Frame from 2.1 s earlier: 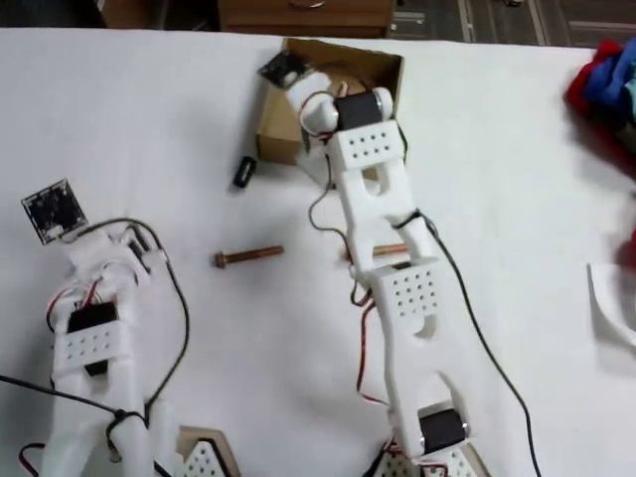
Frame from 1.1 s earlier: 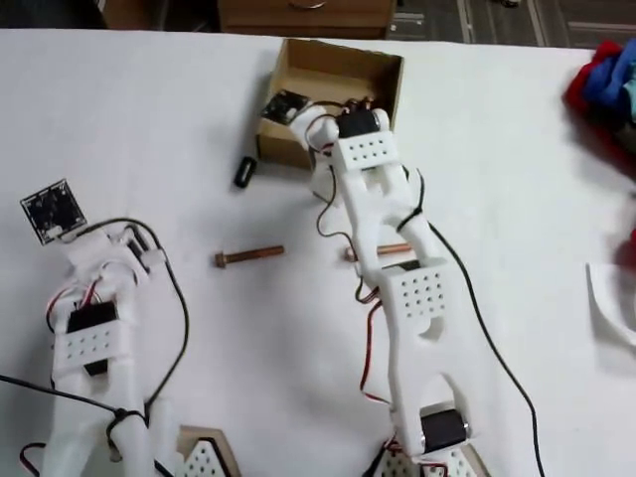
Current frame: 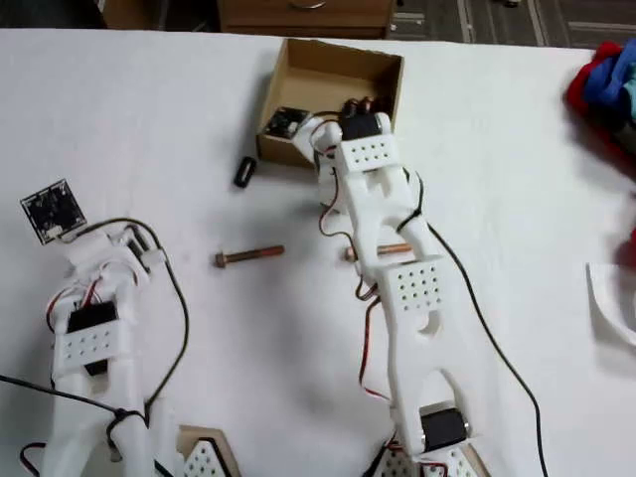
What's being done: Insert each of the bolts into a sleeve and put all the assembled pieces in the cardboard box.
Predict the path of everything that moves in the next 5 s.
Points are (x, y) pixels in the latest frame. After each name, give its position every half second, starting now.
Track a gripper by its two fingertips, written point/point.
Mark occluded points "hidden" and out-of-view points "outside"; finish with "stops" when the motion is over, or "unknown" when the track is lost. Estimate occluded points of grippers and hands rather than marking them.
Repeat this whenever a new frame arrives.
left gripper: (115, 272)/(133, 262) (115, 272)/(133, 262) (115, 272)/(133, 262) (115, 272)/(133, 262) (138, 262)/(158, 256) (182, 247)/(206, 246) (205, 248)/(235, 246) (227, 250)/(263, 246) (233, 253)/(274, 244) (227, 257)/(253, 257) (225, 252)/(243, 255)
right gripper: (338, 211)/(362, 201) (343, 219)/(363, 208) (338, 209)/(358, 197) (341, 216)/(358, 205) (375, 195)/(393, 187) (432, 170)/(452, 169) (457, 206)/(478, 206) (483, 241)/(504, 243) (493, 255)/(515, 258) stops

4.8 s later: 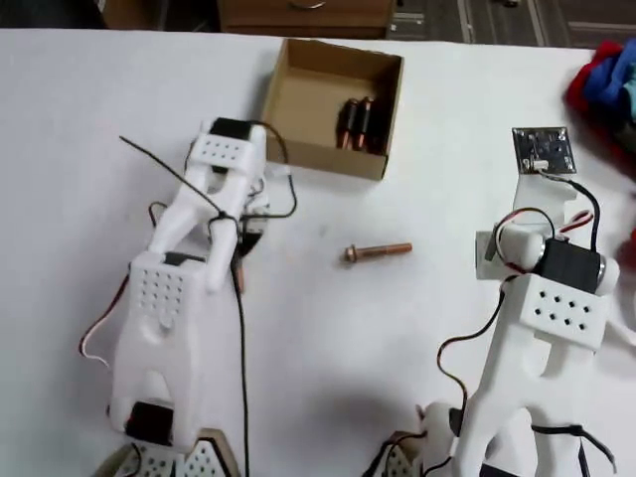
copper bolt: (237, 260) (235, 259) (233, 257) (240, 249) (257, 200) (269, 132) (319, 132) (358, 151) (365, 158) (358, 157) (358, 162)
black sleeve: hidden hidden hidden hidden hidden (411, 214) (368, 196) (374, 197) (374, 197) (371, 198) (370, 201)
left gripper: (226, 252)/(242, 255) (224, 250)/(244, 253) (224, 248)/(244, 251) (234, 238)/(248, 240) (252, 183)/(269, 186) (257, 126)/(280, 129) (300, 119)/(329, 122) (339, 133)/(366, 145) (345, 138)/(374, 151) (340, 141)/(366, 152) (339, 145)/(366, 155)
right gripper: (493, 255)/(515, 258) (493, 255)/(515, 258) (493, 255)/(515, 258) (487, 256)/(509, 259) (450, 252)/(472, 252) (400, 214)/(422, 210) (355, 194)/(379, 189) stops

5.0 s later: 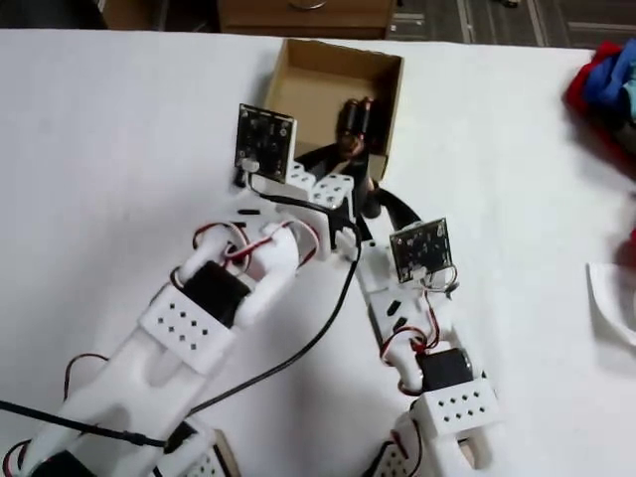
copper bolt: (358, 162) (371, 178) (371, 180) (372, 187) (356, 137) (340, 87) (335, 97) (330, 103) (329, 120) hidden (333, 125)
black sleeve: (370, 201) hidden hidden (374, 197) hidden hidden hidden hidden hidden hidden (333, 122)
left gripper: (339, 145)/(366, 155) (360, 168)/(383, 177) (358, 175)/(410, 190) (332, 167)/(381, 173) (232, 189)/(281, 188) (132, 211)/(181, 203) (129, 211)/(178, 201) stops
right gripper: (358, 197)/(381, 192) (360, 196)/(383, 191) (363, 195)/(386, 191) (363, 195)/(386, 191) (347, 143)/(368, 141) (331, 91)/(351, 90) (325, 99)/(345, 99) (320, 104)/(340, 104) (318, 121)/(341, 121) (339, 121)/(366, 123) (396, 119)/(420, 124)

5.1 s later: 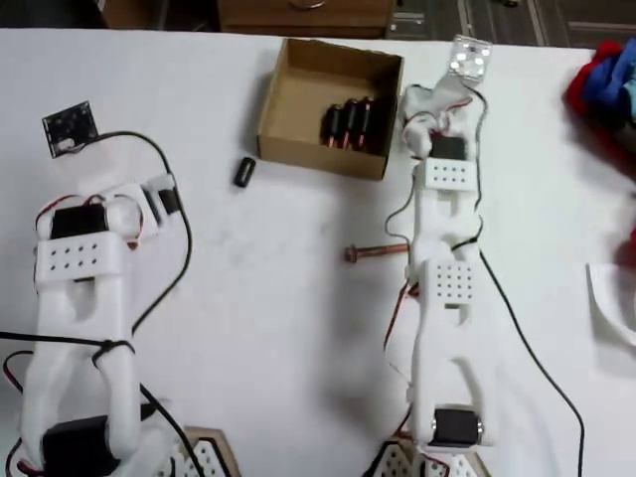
left gripper: (127, 212)/(176, 201) (126, 212)/(175, 201) (125, 210)/(174, 199) (75, 225)/(117, 207) (23, 248)/(58, 224) (10, 256)/(44, 232) stops
right gripper: (407, 118)/(431, 124) (387, 118)/(415, 125) (343, 119)/(370, 123) (265, 144)/(291, 148) (233, 166)/(256, 171) (248, 167)/(267, 173) (265, 170)/(284, 175) (273, 183)/(293, 187) (284, 197)/(303, 199) (300, 218)/(320, 216) (317, 239)/(336, 234)

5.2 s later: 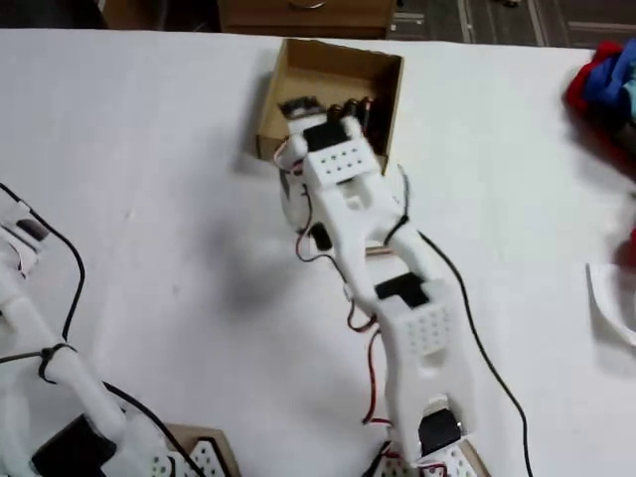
copper bolt: (378, 251) (378, 251) (378, 251) (379, 251) (383, 249) (383, 249) (383, 249) (380, 238) (378, 231) stops
left gripper: (10, 256)/(44, 232) (10, 256)/(44, 232) (10, 256)/(44, 232) (32, 250)/(69, 229) (121, 232)/(166, 226) (310, 214)/(352, 222) (347, 223)/(379, 246) (356, 222)/(374, 249) (352, 219)/(364, 249) (353, 221)/(361, 249) (356, 222)/(356, 244)
right gripper: (324, 247)/(343, 241) (327, 264)/(345, 256) (331, 275)/(349, 265) (340, 268)/(357, 260) (389, 235)/(408, 232) (521, 306)/(541, 314) (529, 322)/(549, 330) (533, 327)/(553, 335) stops

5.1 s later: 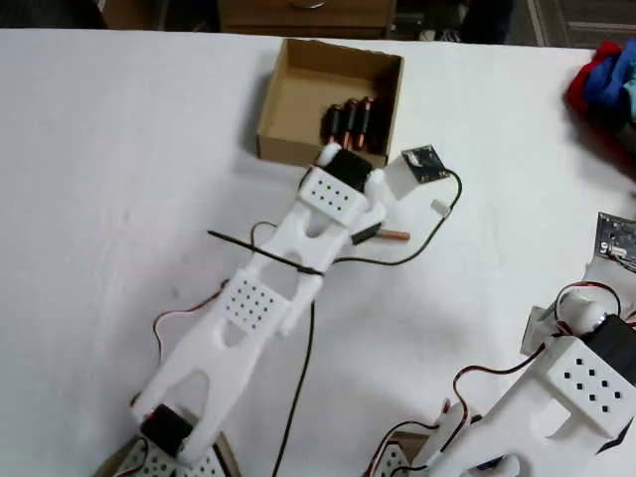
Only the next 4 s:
copper bolt: (377, 233) (326, 204) (258, 258) (244, 262) (244, 262) (244, 262) (253, 249) (267, 227) (275, 214)
left gripper: (357, 223)/(355, 242) (307, 202)/(314, 217) (237, 243)/(232, 257) (215, 250)/(234, 263) (216, 255)/(238, 264) (221, 258)/(242, 273) (234, 243)/(259, 259) (251, 217)/(282, 226) (260, 197)/(296, 199)

